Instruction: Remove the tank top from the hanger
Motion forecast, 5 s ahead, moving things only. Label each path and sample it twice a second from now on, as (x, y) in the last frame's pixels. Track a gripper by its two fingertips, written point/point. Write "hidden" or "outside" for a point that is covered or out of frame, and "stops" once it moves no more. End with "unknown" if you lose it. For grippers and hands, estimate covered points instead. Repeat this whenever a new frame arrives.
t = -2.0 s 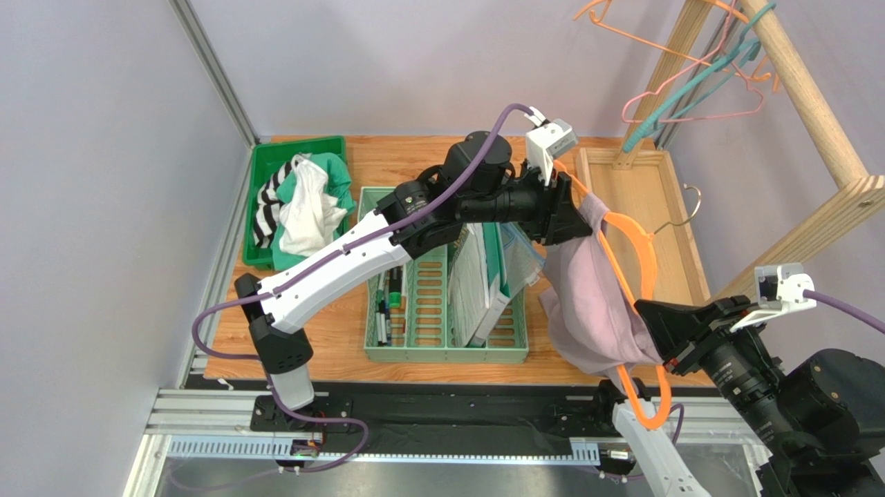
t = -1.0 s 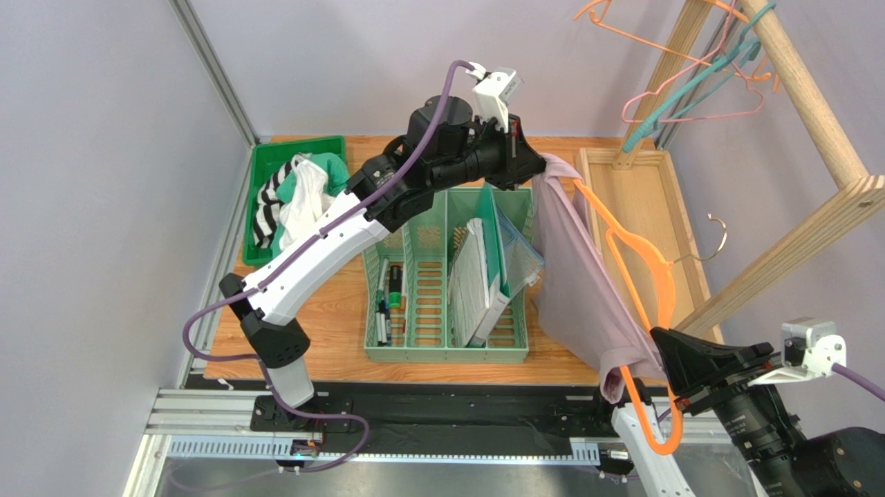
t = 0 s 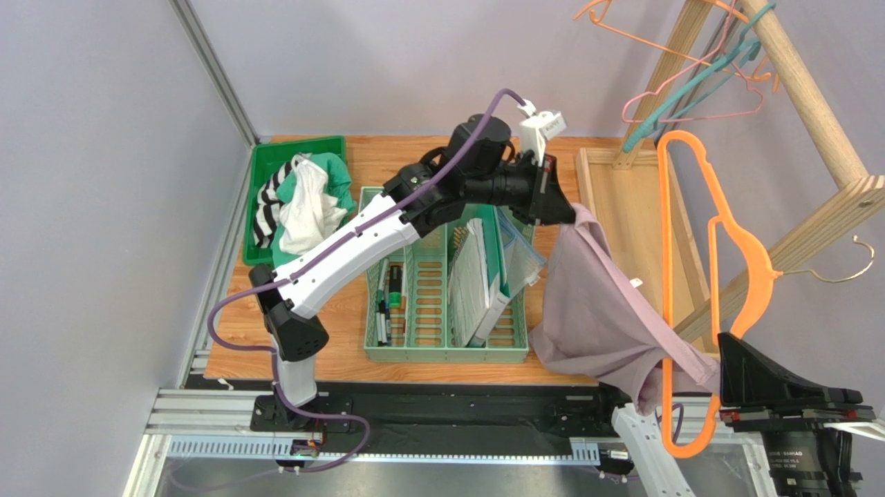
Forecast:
mauve tank top: (606, 315) (598, 306) (615, 301) (611, 298) (609, 301) (614, 304) (611, 317) (614, 328) (615, 333) (615, 333) (603, 335)
orange plastic hanger with metal hook: (708, 283) (694, 264) (730, 220) (730, 200) (726, 207) (759, 191) (763, 200) (763, 205) (762, 209) (760, 210) (758, 220)
robot's left gripper: (576, 216)/(576, 216) (591, 214)/(591, 214) (597, 222)/(597, 222) (599, 226)/(599, 226) (598, 229)/(598, 229) (597, 229)/(597, 229) (579, 264)/(579, 264) (582, 323)/(582, 323) (584, 322)/(584, 322) (583, 322)/(583, 322) (574, 288)/(574, 288)
robot's right gripper: (728, 328)/(728, 328) (707, 285)/(707, 285) (745, 229)/(745, 229) (741, 204)/(741, 204) (730, 209)/(730, 209) (701, 211)/(740, 248) (685, 229)/(729, 257) (681, 240)/(712, 263) (664, 259)/(679, 275) (648, 270)/(652, 275) (653, 320)/(653, 320)

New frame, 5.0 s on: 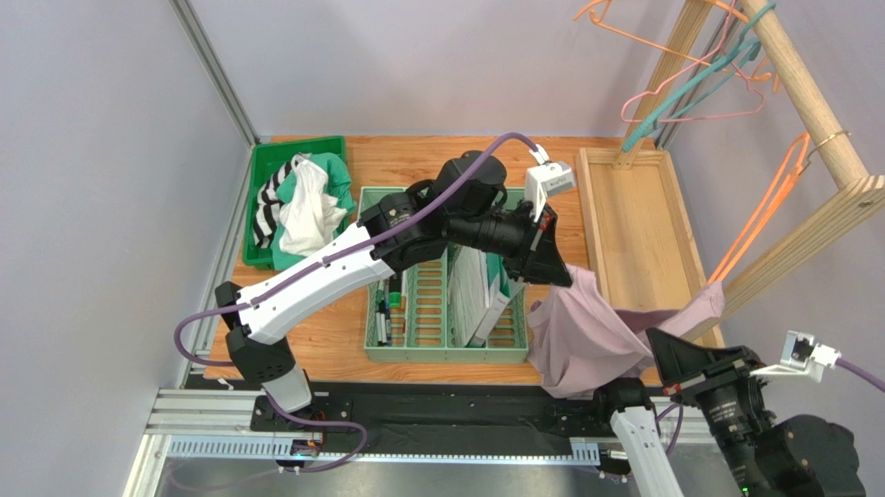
mauve tank top: (602, 335) (588, 335) (571, 342) (577, 322) (578, 314) (581, 309) (581, 310) (585, 302) (590, 278) (596, 269) (574, 261)
orange plastic hanger with metal hook: (758, 221) (733, 255) (741, 254) (743, 254) stops
robot's left gripper: (573, 284)/(573, 284) (590, 275)/(590, 275) (588, 282)/(588, 282) (615, 252)/(615, 252) (617, 230)/(617, 230) (619, 224)/(619, 224) (628, 227)/(628, 227) (594, 201)/(607, 208) (554, 239)/(560, 288) (599, 272)/(610, 302) (591, 270)/(591, 271)
robot's right gripper: (651, 324)/(651, 324) (582, 361)/(582, 361) (582, 363)/(582, 363) (592, 276)/(592, 276) (599, 256)/(600, 256) (587, 244)/(619, 244) (573, 247)/(593, 241) (581, 241)/(581, 241) (602, 198)/(602, 198) (608, 194)/(608, 194) (626, 203)/(638, 205)

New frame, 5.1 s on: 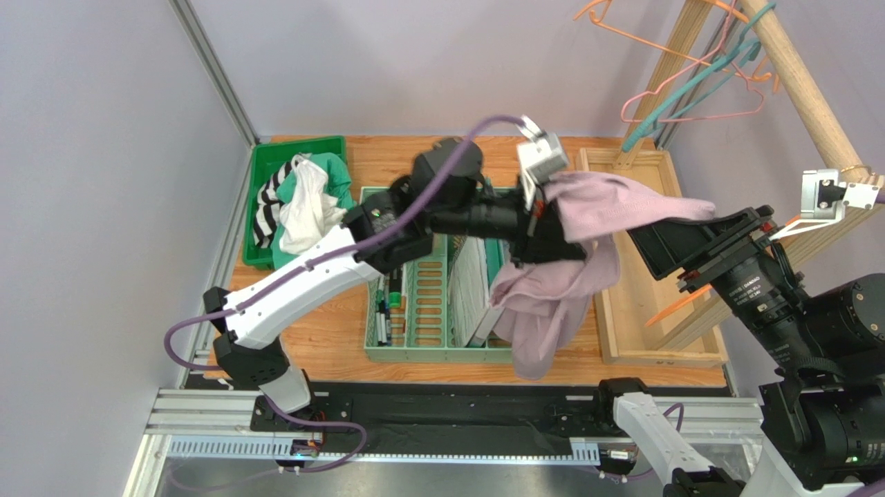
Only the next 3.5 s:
mauve tank top: (570, 260) (403, 101) (299, 100) (306, 161) (309, 218) (304, 224) stops
robot's left gripper: (585, 249)/(585, 250) (405, 51)/(405, 51) (294, 44)/(294, 44) (291, 145)/(291, 144) (286, 194)/(307, 164) (276, 181)/(300, 150) (350, 189)/(377, 183) (353, 270)/(369, 276)
robot's right gripper: (627, 205)/(643, 208) (618, 219)/(641, 224) (599, 213)/(622, 221) (588, 213)/(611, 222) (583, 218)/(606, 227) (581, 222)/(604, 229) (566, 230)/(589, 240) (552, 284)/(572, 292)

